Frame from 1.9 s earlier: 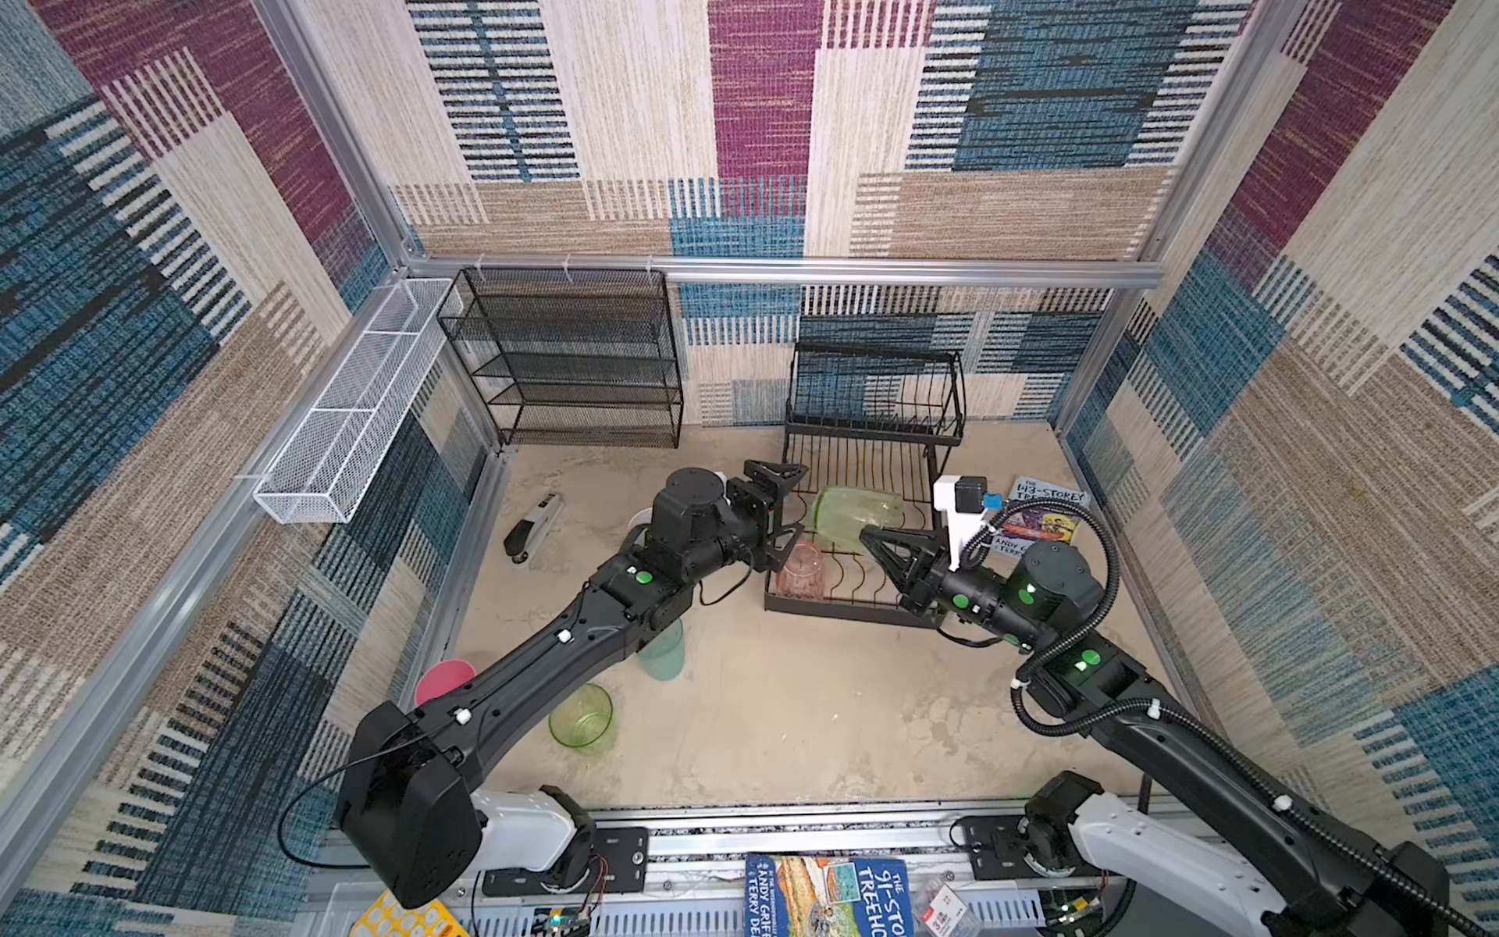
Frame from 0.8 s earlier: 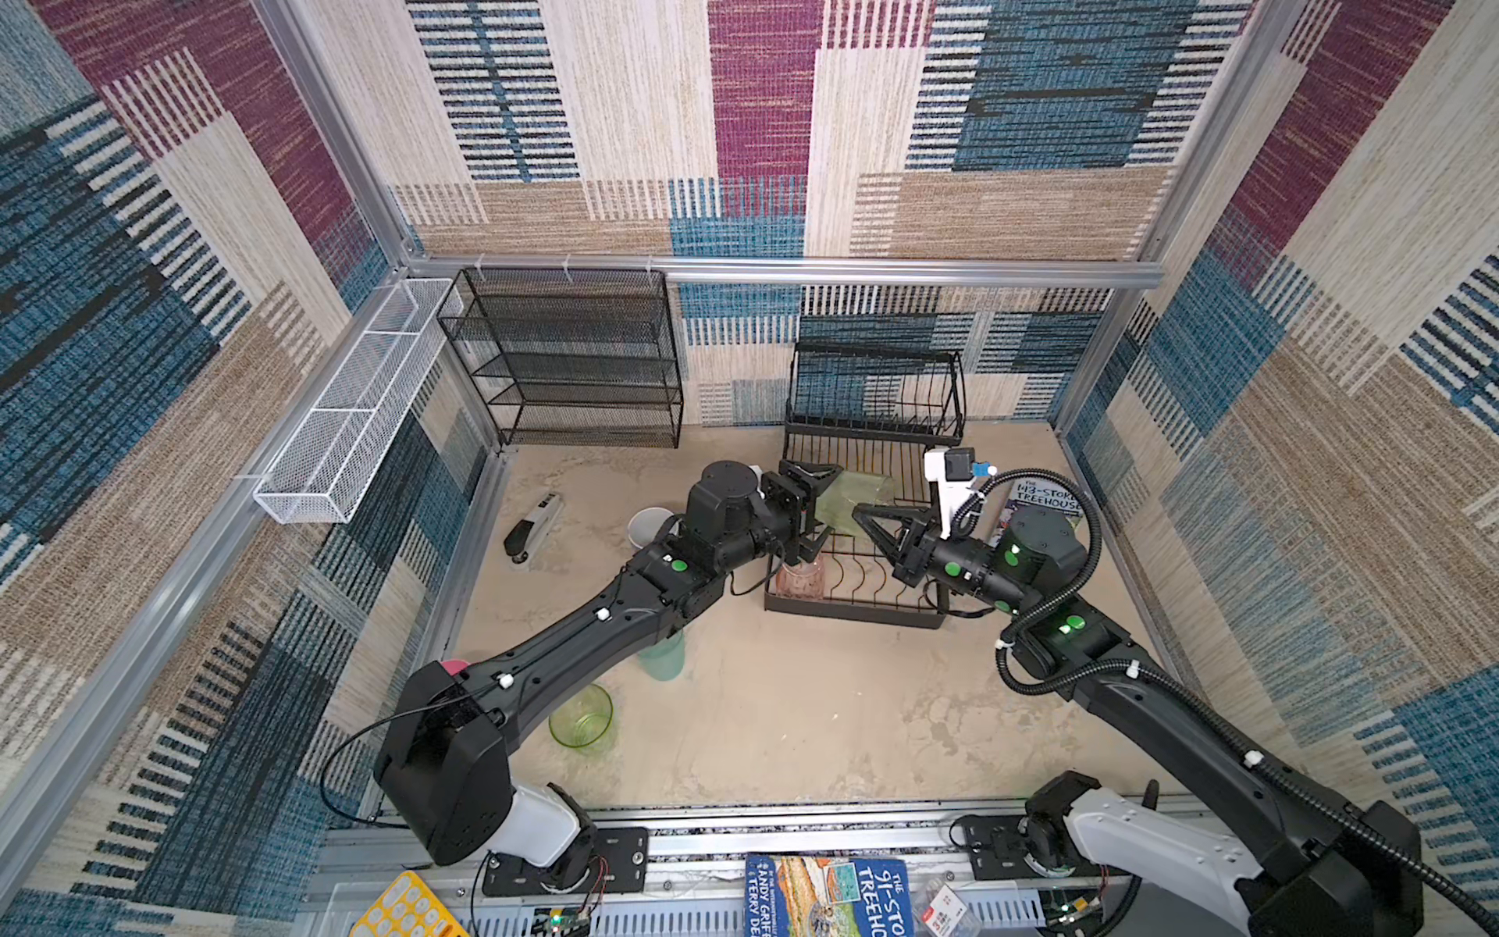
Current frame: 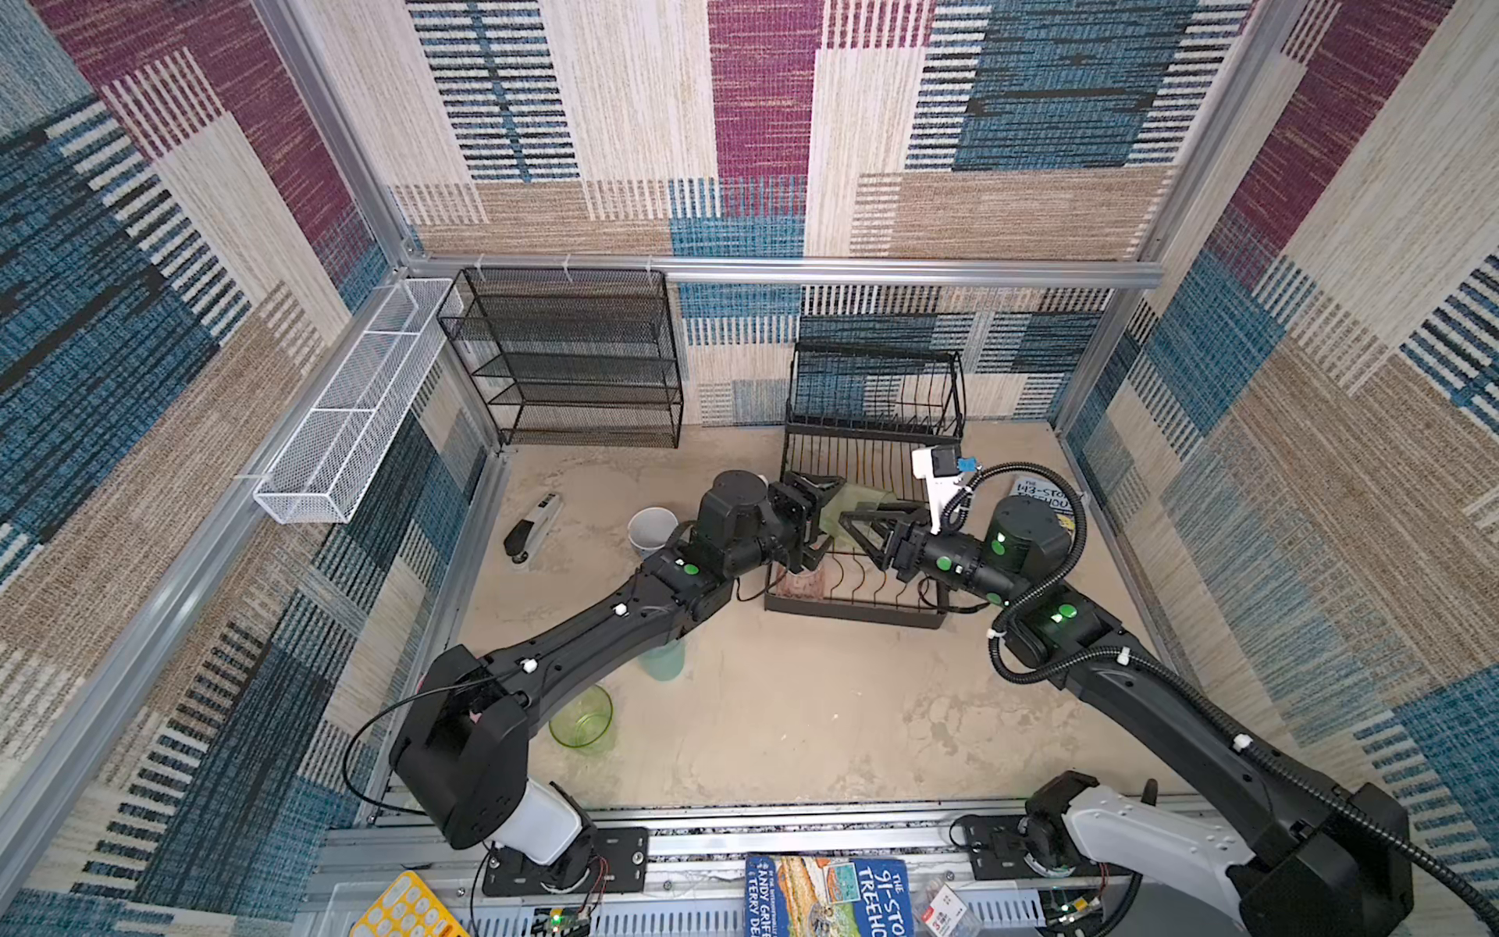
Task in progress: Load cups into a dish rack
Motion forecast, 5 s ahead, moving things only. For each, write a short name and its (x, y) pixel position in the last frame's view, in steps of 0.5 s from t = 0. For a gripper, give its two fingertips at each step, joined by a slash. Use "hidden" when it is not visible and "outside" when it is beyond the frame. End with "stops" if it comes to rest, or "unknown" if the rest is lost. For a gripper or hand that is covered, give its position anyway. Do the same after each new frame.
translucent green cup: (852, 515) (850, 511) (845, 511) (834, 507) (825, 493) (810, 478) (803, 466) (799, 466) (795, 460) stops
robot's left gripper: (838, 526)/(845, 482) (831, 521)/(839, 477) (825, 525)/(833, 478) (833, 514)/(839, 469) (808, 499)/(813, 458) (791, 489)/(795, 451) (787, 479)/(790, 446) (778, 475)/(779, 444) stops
robot's right gripper: (842, 516)/(857, 508) (850, 513)/(851, 513) (846, 519)/(847, 518) (844, 521)/(845, 519) (841, 506)/(841, 504) (828, 496)/(829, 494) (817, 488)/(818, 486) (808, 486)/(810, 471) (803, 479)/(803, 476) stops

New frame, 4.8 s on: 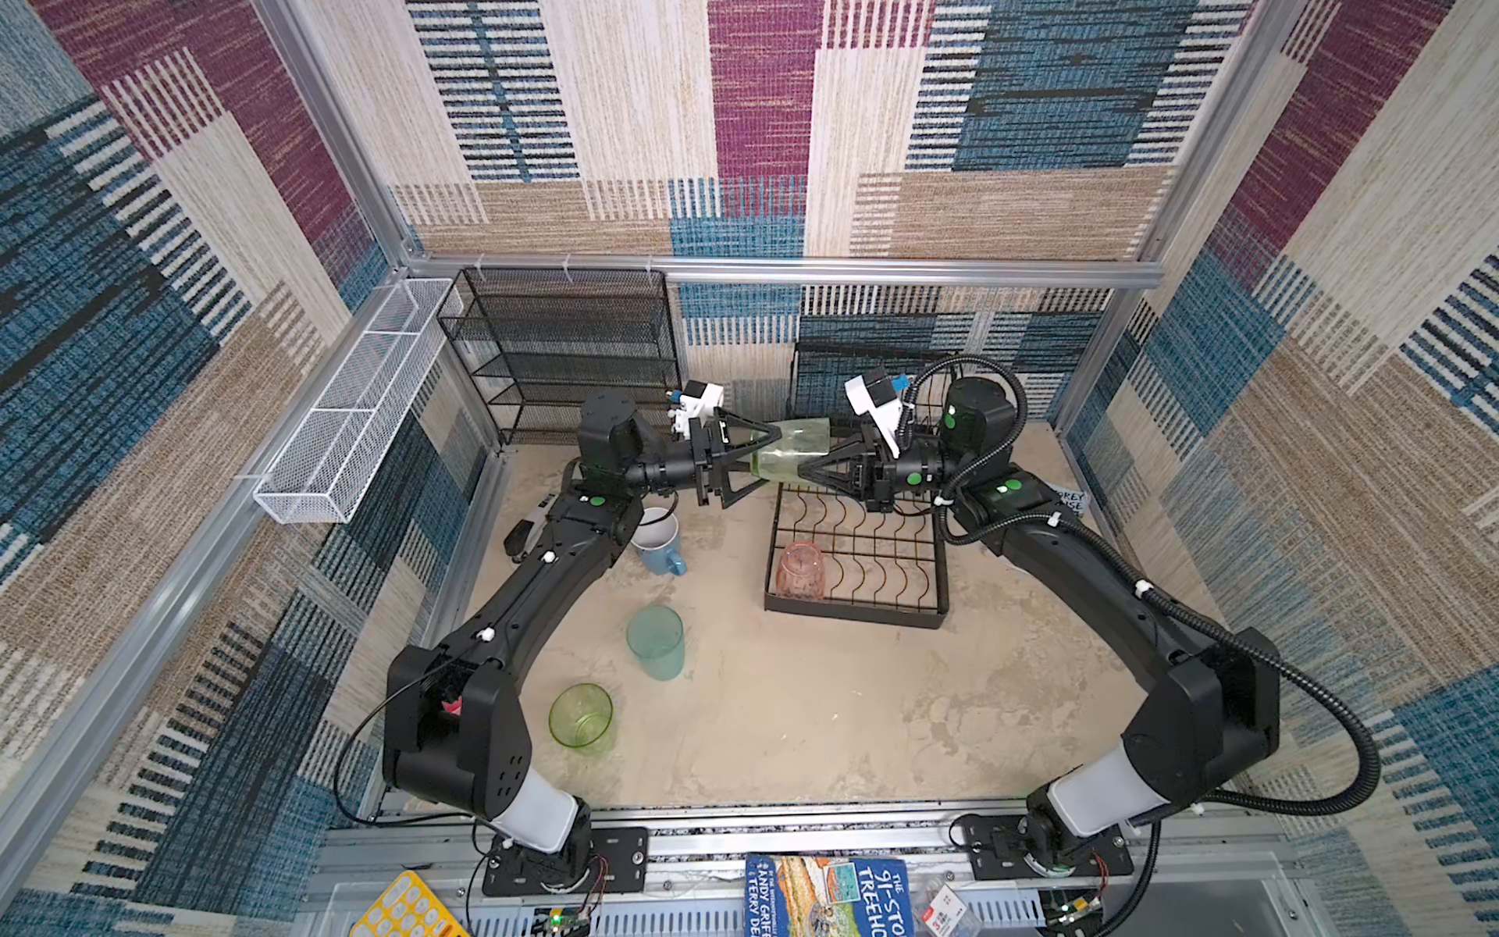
translucent green cup: (789, 450) (788, 456) (783, 458) (777, 457) (773, 457) (767, 453) (760, 456) (764, 483) (804, 517) (852, 551) (868, 568)
robot's left gripper: (776, 471)/(780, 434) (778, 472)/(784, 435) (781, 465)/(782, 423) (777, 470)/(780, 432) (773, 474)/(778, 442) (766, 471)/(770, 438) (754, 474)/(762, 440) (741, 493)/(767, 468) (772, 510)/(813, 499) (830, 531)/(879, 543) (852, 546)/(898, 572)
robot's right gripper: (800, 471)/(799, 468) (798, 477)/(798, 475) (792, 482)/(792, 479) (788, 480)/(788, 477) (785, 479)/(785, 477) (782, 482)/(783, 463) (797, 483)/(803, 457) (845, 486)/(870, 470) (908, 493)/(947, 491) (956, 495)/(997, 501) (963, 509)/(1003, 517)

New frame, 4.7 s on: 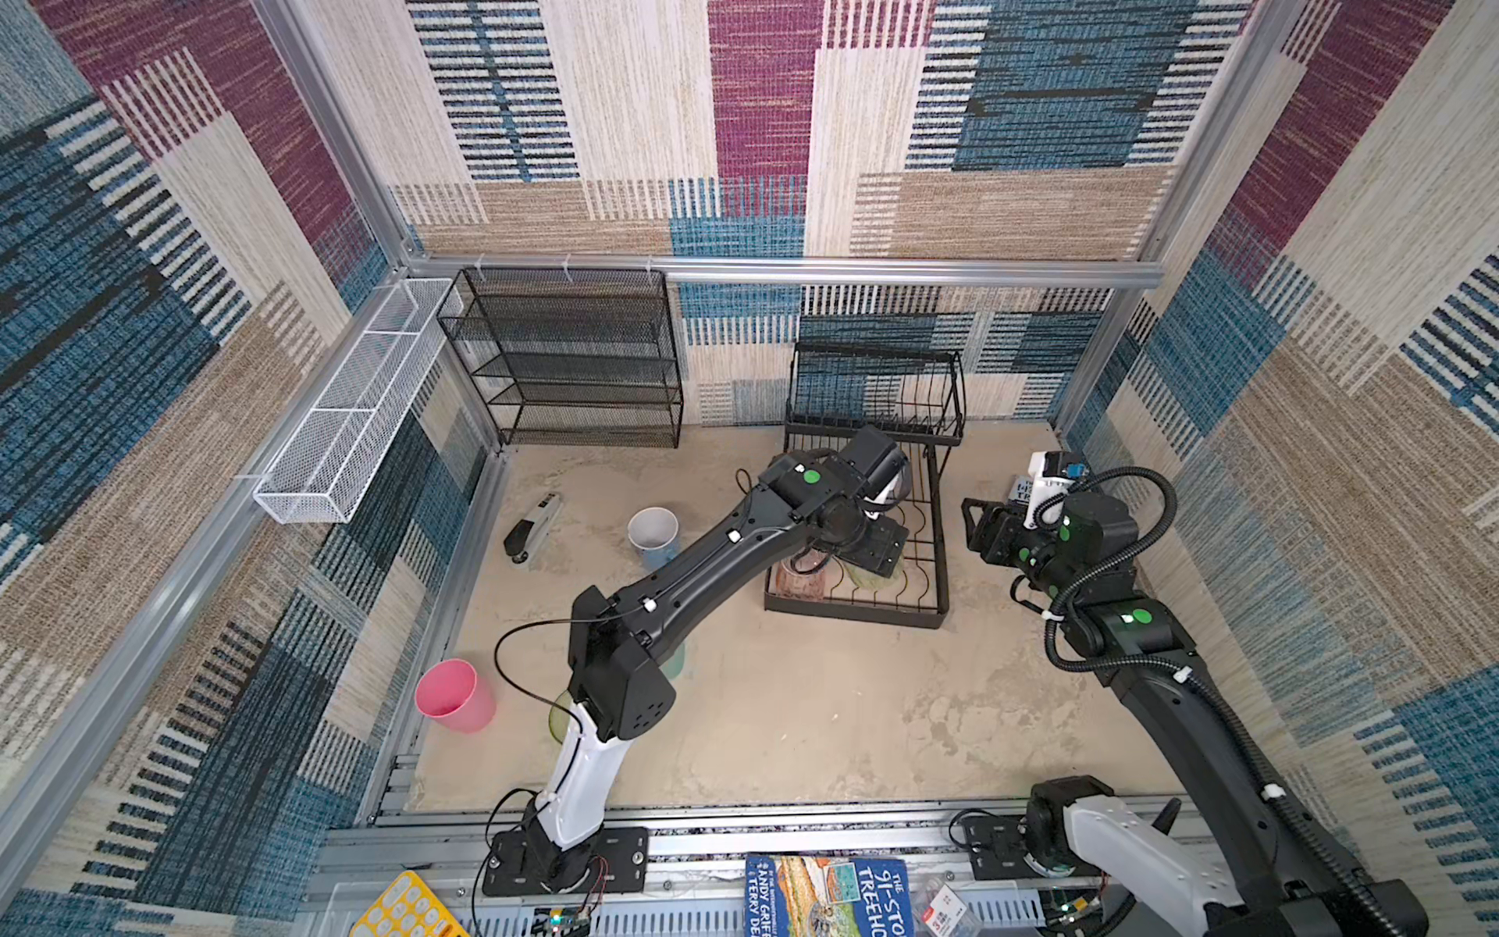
robot's left gripper: (845, 540)/(893, 558) (849, 553)/(892, 579) (845, 564)/(885, 592) (839, 564)/(878, 592) (841, 553)/(887, 584) (844, 519)/(896, 552) (792, 507)/(848, 539) (647, 575)/(701, 588) (618, 621)/(656, 624) (616, 630)/(645, 630) (629, 629)/(633, 629)
robot's right gripper: (963, 503)/(1004, 510) (960, 515)/(999, 522) (955, 522)/(993, 528) (952, 522)/(991, 528) (951, 512)/(998, 518) (954, 502)/(1012, 509) (943, 498)/(999, 501) (845, 546)/(892, 534) (797, 584)/(839, 564) stops

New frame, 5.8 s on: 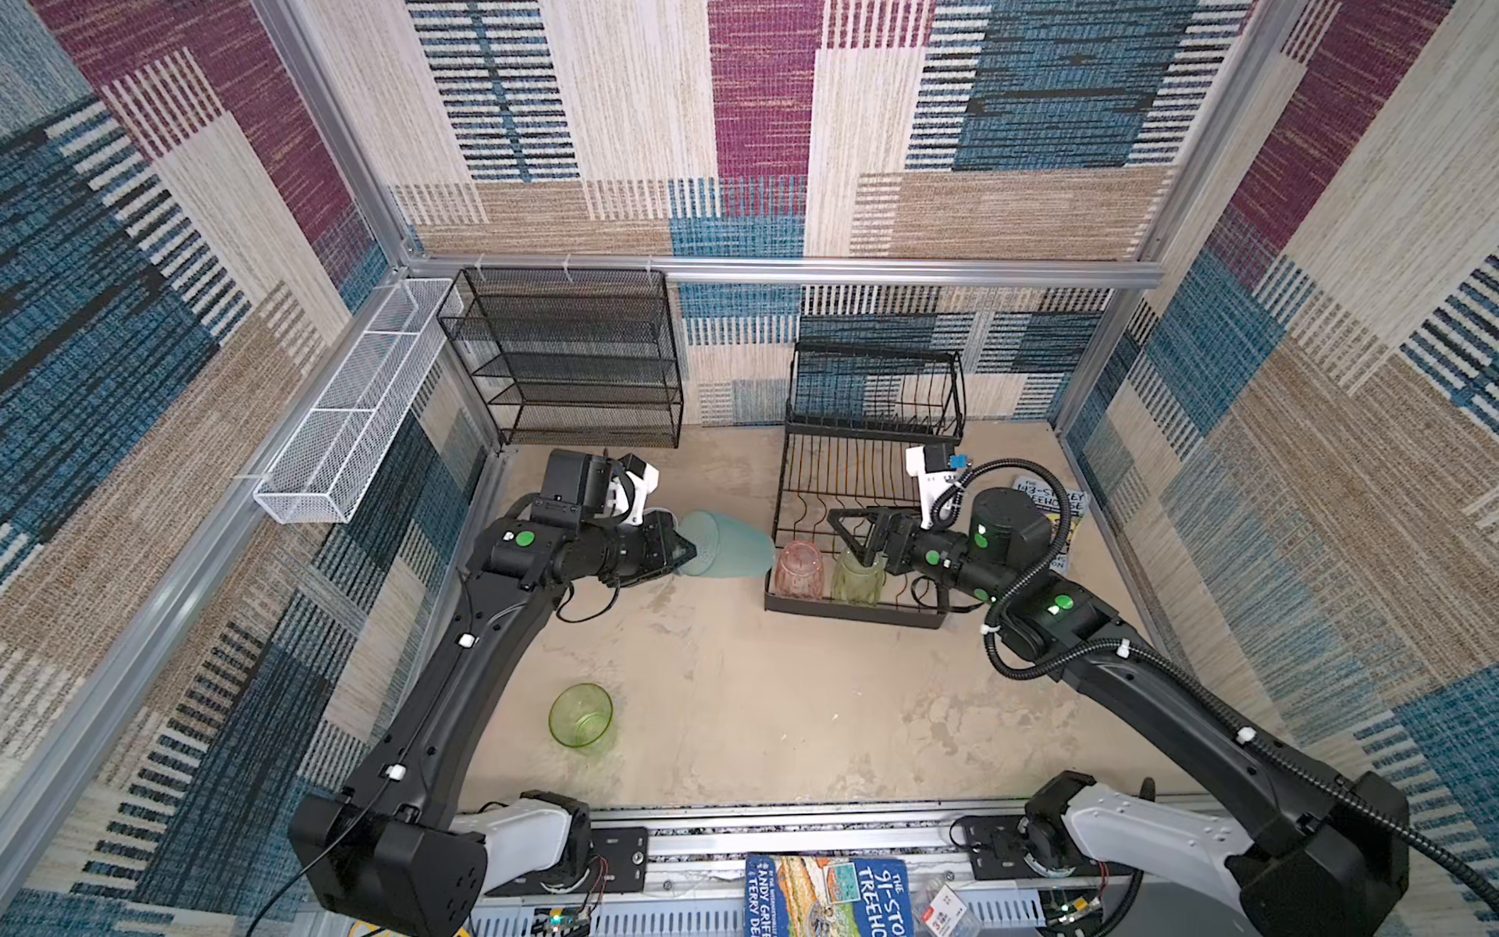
frosted teal cup: (724, 546) (776, 494) (819, 466) (853, 466) (875, 463) (884, 458) (911, 453) (932, 465) (928, 487) (915, 495) (900, 496)
robot's left gripper: (692, 552)/(695, 551) (742, 491)/(743, 489) (797, 480)/(798, 479) (825, 479)/(827, 477) (849, 476)/(851, 474) (855, 471)/(857, 469) (839, 480)/(853, 464) (788, 497)/(811, 482) (733, 515)/(772, 510) (702, 513)/(742, 511) (675, 502)/(713, 496)
robot's right gripper: (830, 515)/(865, 513) (855, 467)/(859, 494) (888, 445)/(869, 487) (901, 434)/(877, 477) (910, 438)/(889, 477) (915, 439)/(901, 469) (937, 435)/(933, 465) (944, 447)/(965, 468) (930, 478)/(965, 491) (908, 491)/(946, 496) (884, 485)/(921, 485)

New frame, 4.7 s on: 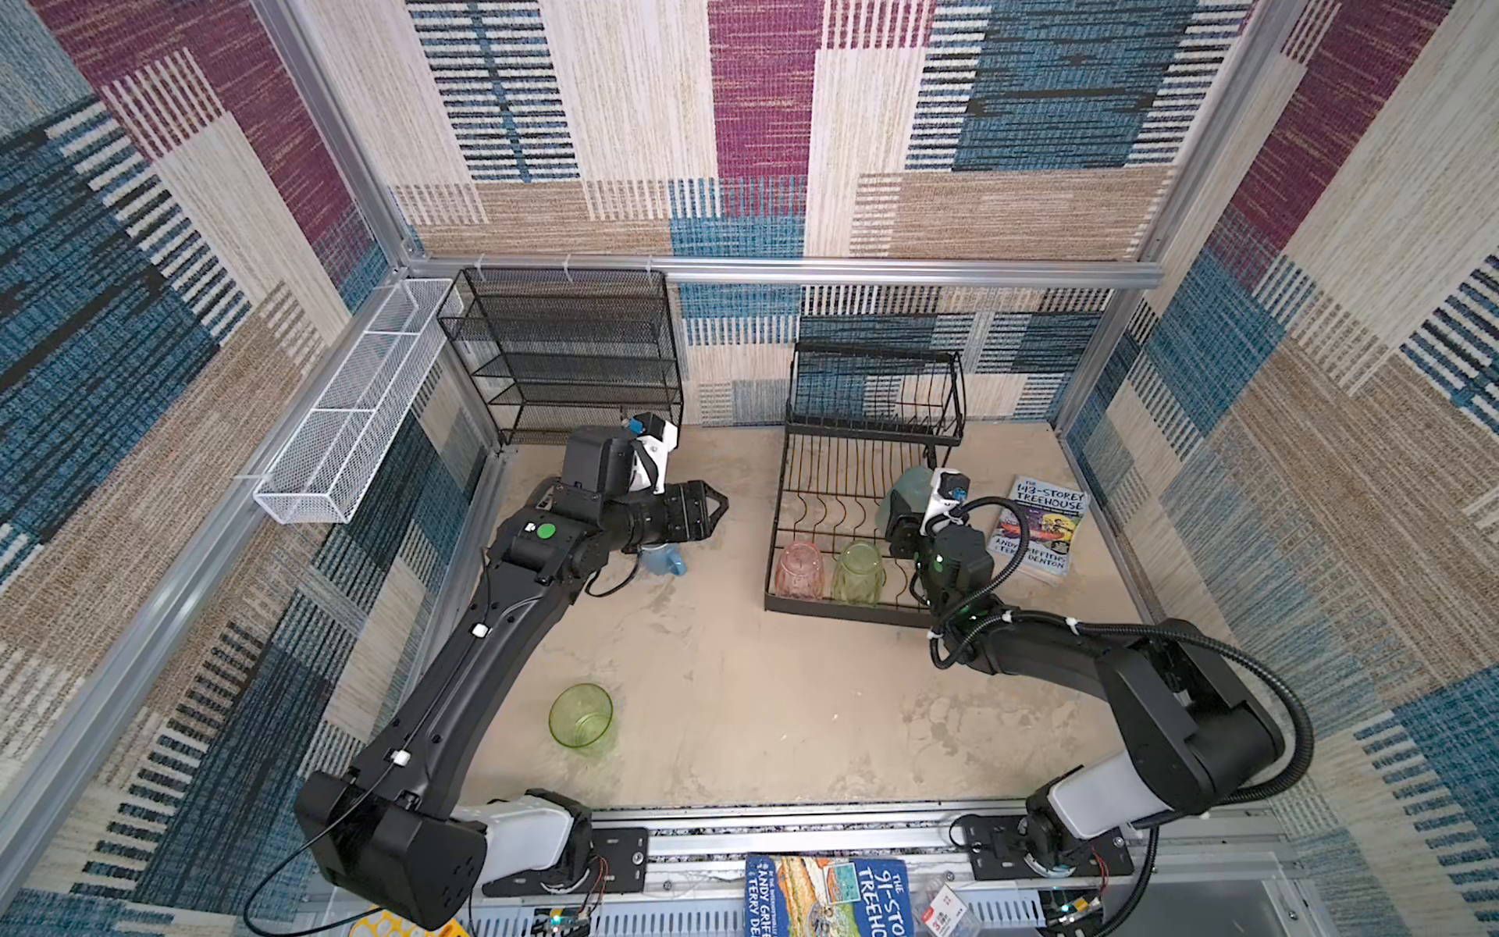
robot's left gripper: (688, 507)/(727, 503) (670, 499)/(706, 492) (669, 500)/(704, 491) (670, 500)/(704, 490) (671, 500)/(703, 489) (669, 500)/(701, 489) (666, 499)/(698, 488) (663, 498)/(695, 486) (660, 496)/(692, 483) (656, 503)/(688, 490) (662, 533)/(696, 527)
robot's right gripper: (896, 493)/(934, 495) (880, 488)/(918, 487) (874, 485)/(910, 484) (877, 479)/(914, 478) (876, 478)/(912, 477) (877, 474)/(912, 474) (881, 467)/(919, 470) (878, 477)/(929, 480) (887, 485)/(944, 490) (902, 491)/(962, 501) (895, 538)/(951, 549)

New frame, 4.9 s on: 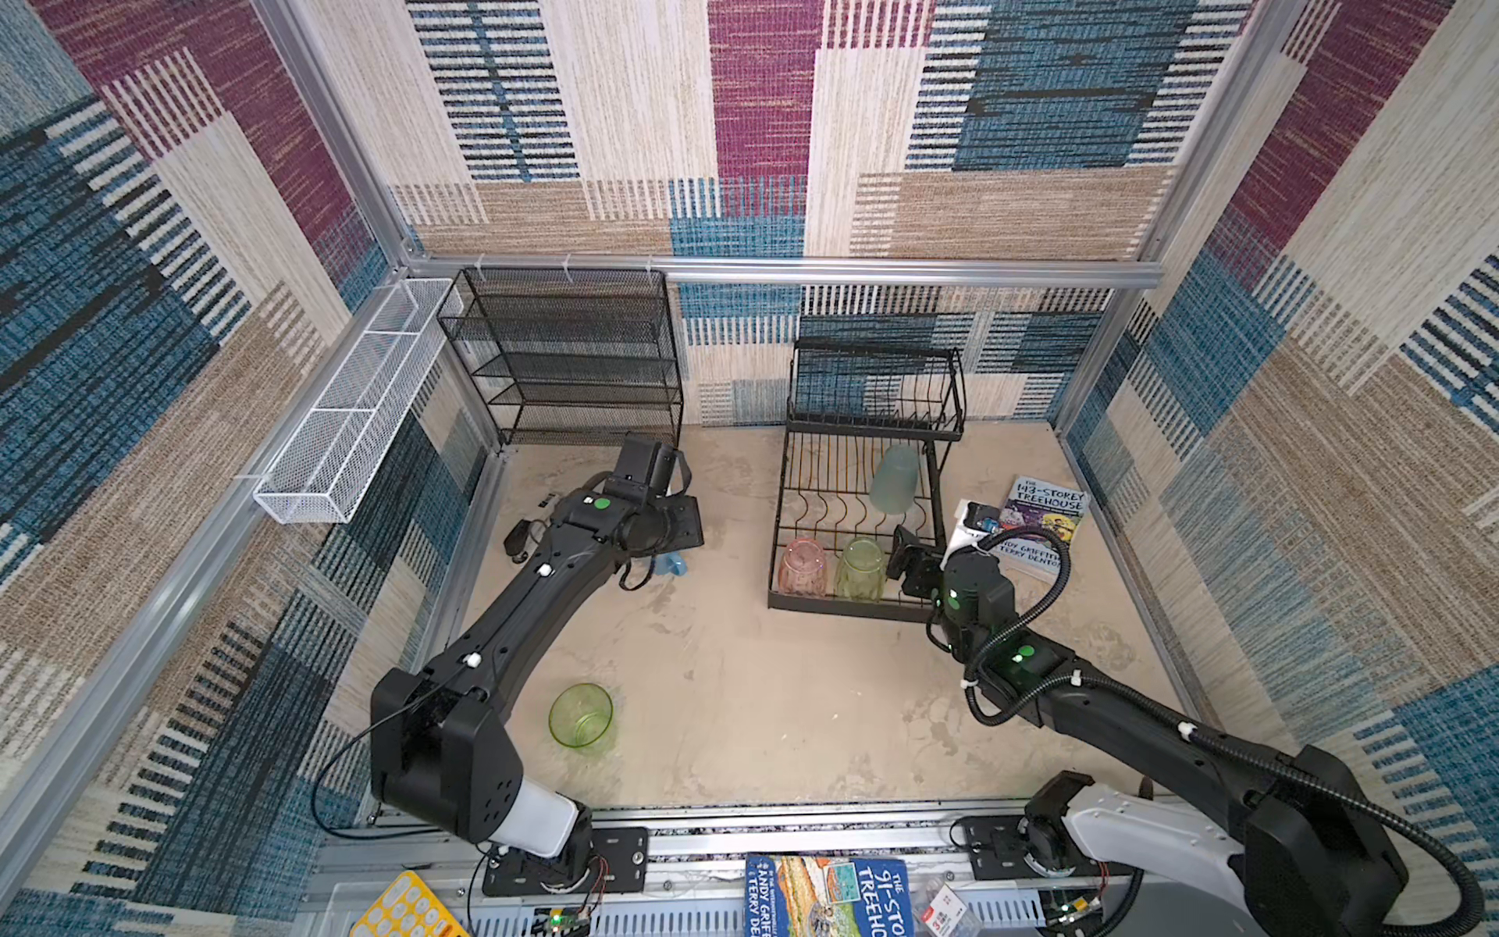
blue mug with white interior: (656, 541) (656, 541) (656, 541) (656, 541) (655, 542) (653, 543) (639, 548) (644, 565) (686, 567) (721, 532) (729, 520)
robot's left gripper: (664, 531)/(699, 525) (653, 532)/(686, 530) (663, 527)/(693, 524) (652, 534)/(678, 522) (651, 525)/(672, 511) (654, 523)/(665, 514) (655, 526)/(659, 522) (663, 538)/(667, 533) (685, 534)/(687, 528) (705, 506)/(704, 499) (710, 495)/(708, 489)
robot's right gripper: (898, 529)/(955, 541) (872, 575)/(924, 578) (859, 584)/(909, 581) (856, 589)/(905, 584) (852, 590)/(900, 583) (852, 590)/(899, 583) (851, 586)/(898, 578) (834, 575)/(877, 570) (797, 567)/(824, 580) (786, 543)/(799, 568) (765, 532)/(769, 560)

